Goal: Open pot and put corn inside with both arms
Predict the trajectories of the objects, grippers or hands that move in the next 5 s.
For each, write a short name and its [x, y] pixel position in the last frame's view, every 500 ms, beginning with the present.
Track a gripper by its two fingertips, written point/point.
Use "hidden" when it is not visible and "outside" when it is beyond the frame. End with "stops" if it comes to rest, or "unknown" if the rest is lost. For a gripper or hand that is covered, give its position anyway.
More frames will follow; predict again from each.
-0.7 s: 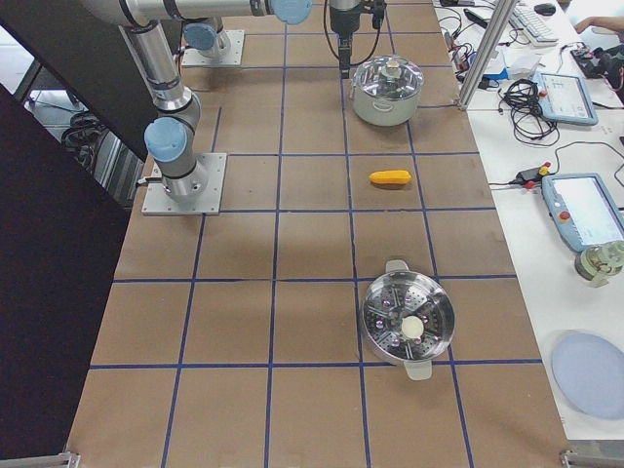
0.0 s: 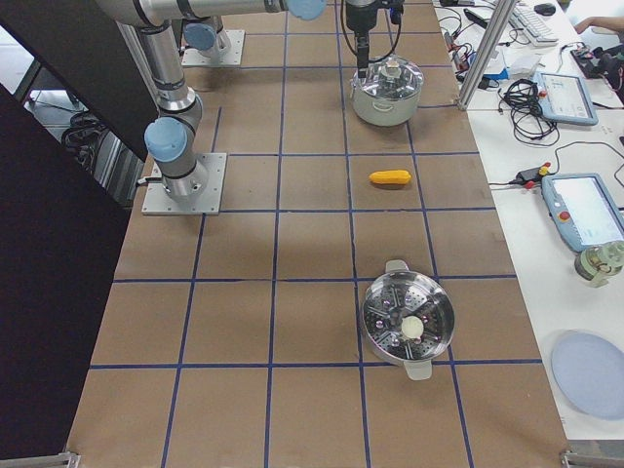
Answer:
yellow corn cob: [390, 177] [390, 177] [390, 177] [390, 176] [384, 151] [378, 127] [377, 103] [383, 80] [385, 84] [384, 92] [384, 93]
glass pot lid: [388, 75] [388, 75] [388, 75] [388, 75] hidden hidden hidden [401, 22] [380, 43] [376, 47] [376, 47]
left gripper: [362, 78]/[362, 69] [374, 115]/[373, 106] [386, 151]/[385, 142] [396, 183]/[395, 174] [390, 159]/[390, 149] [384, 134]/[384, 125] [382, 110]/[382, 101] [386, 87]/[386, 79] [389, 90]/[389, 82] [390, 96]/[390, 87] [365, 74]/[366, 66]
right gripper: outside outside outside [402, 71]/[401, 63] outside outside outside outside [387, 47]/[387, 41] [387, 47]/[387, 41] [384, 39]/[384, 32]

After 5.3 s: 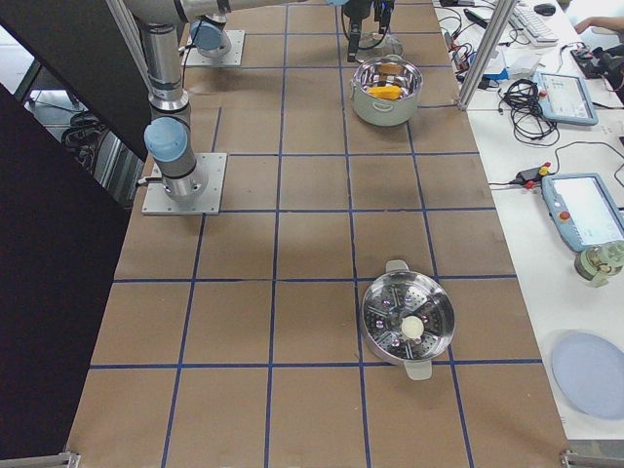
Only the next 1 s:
left gripper: [351, 61]/[352, 53] [340, 69]/[341, 61] [337, 72]/[337, 63]

